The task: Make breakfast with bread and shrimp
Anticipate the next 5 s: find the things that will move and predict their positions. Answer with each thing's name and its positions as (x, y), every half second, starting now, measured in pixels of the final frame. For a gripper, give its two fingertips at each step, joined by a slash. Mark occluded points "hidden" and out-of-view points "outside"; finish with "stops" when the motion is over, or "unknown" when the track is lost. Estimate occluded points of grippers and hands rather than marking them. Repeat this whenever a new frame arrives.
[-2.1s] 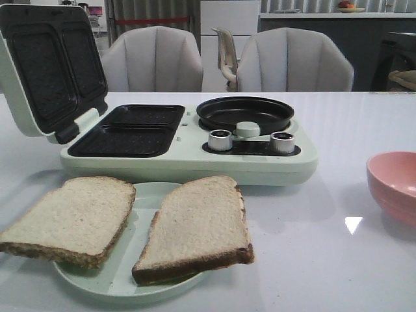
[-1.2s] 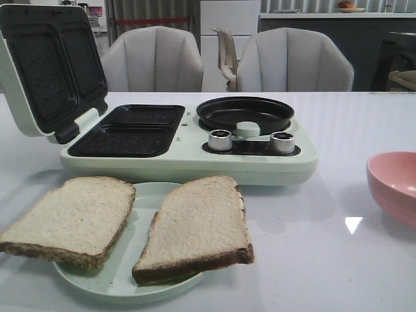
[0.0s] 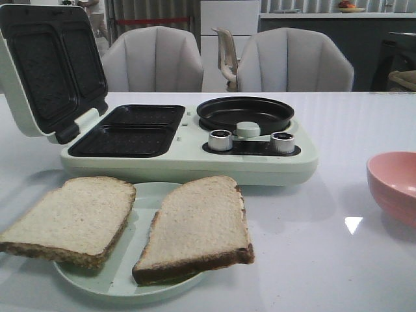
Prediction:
light-crusted bread slice: (73, 220) (73, 220) (73, 220) (73, 220) (73, 220) (76, 219) (80, 218) (83, 216) (93, 201) (101, 149) (106, 51)
dark-crusted bread slice: (197, 229) (197, 229) (197, 229) (197, 229) (197, 229) (197, 229) (197, 229) (197, 229) (209, 233) (216, 236) (216, 236)
pale green plate: (140, 239) (140, 239) (140, 239) (140, 239) (140, 239) (140, 239) (140, 239) (140, 239) (150, 244) (156, 247) (156, 247)
robot's left gripper: outside outside outside outside outside outside (16, 186)/(10, 249) (40, 175)/(36, 229) (40, 206)/(38, 224) outside/(1, 144) (12, 4)/(20, 21)

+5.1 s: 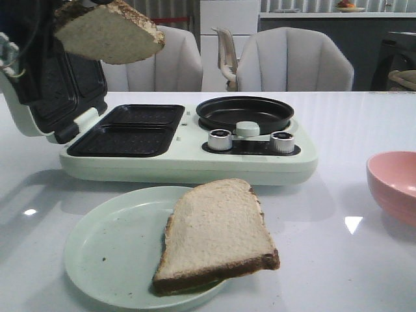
light-crusted bread slice: (107, 33) (135, 66) (144, 89) (142, 102) (139, 113) (137, 120) stops
robot's left gripper: outside/(30, 16) (80, 42)/(85, 54) (104, 66)/(108, 76) (98, 64)/(108, 88) (98, 77)/(109, 105) outside/(74, 12) outside outside outside outside outside
robot's right gripper: outside outside outside outside outside outside outside outside outside (279, 173)/(325, 211) (233, 202)/(274, 226)

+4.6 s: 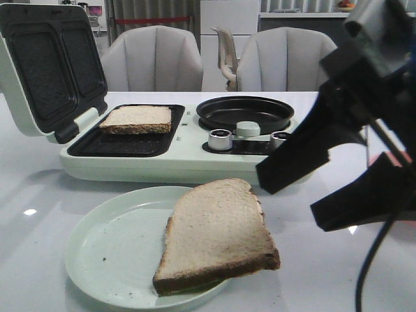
dark-crusted bread slice: (216, 236) (216, 236) (219, 217) (207, 179) (142, 78) (123, 99) (119, 116) (118, 127) stops
robot's right gripper: (263, 180)/(309, 214) (231, 206)/(271, 229) (229, 214)/(247, 225) (221, 140)/(238, 153) (152, 42)/(167, 59) (132, 90)/(144, 101) (124, 91)/(151, 116) (152, 48)/(187, 61) (302, 44)/(340, 39) outside outside

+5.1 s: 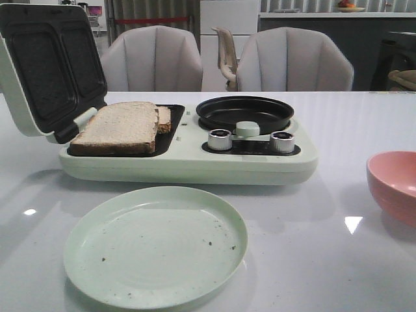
sandwich maker lid: (52, 70) (52, 70) (52, 70) (52, 70) (64, 69) (112, 86) (124, 104) stops
robot's left gripper: outside outside outside outside (14, 28)/(20, 24) (58, 22)/(63, 17) (81, 18)/(87, 14) (77, 2)/outside outside outside outside

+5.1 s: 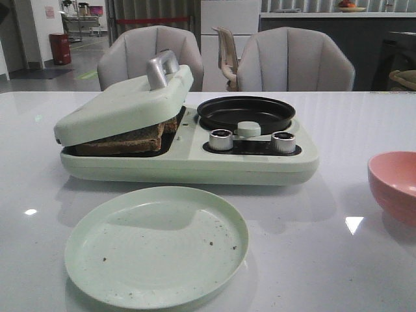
pink bowl: (411, 187) (411, 187) (411, 187) (403, 175) (366, 90) (311, 7) (272, 13) (268, 48) (271, 43) (274, 37) (277, 27)
orange shrimp: hidden hidden hidden (402, 178) (360, 109) (308, 35) (277, 39) (272, 76) (274, 72) (277, 67) (274, 74)
robot's right gripper: outside outside outside outside (408, 54)/outside outside outside (276, 7)/outside outside outside outside

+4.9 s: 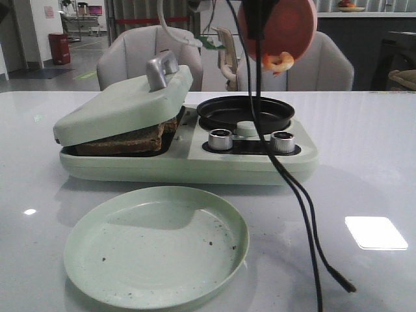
pink bowl: (278, 26) (276, 32) (337, 3) (415, 95) (415, 176) (414, 187) stops
orange shrimp: (278, 62) (263, 120) stops

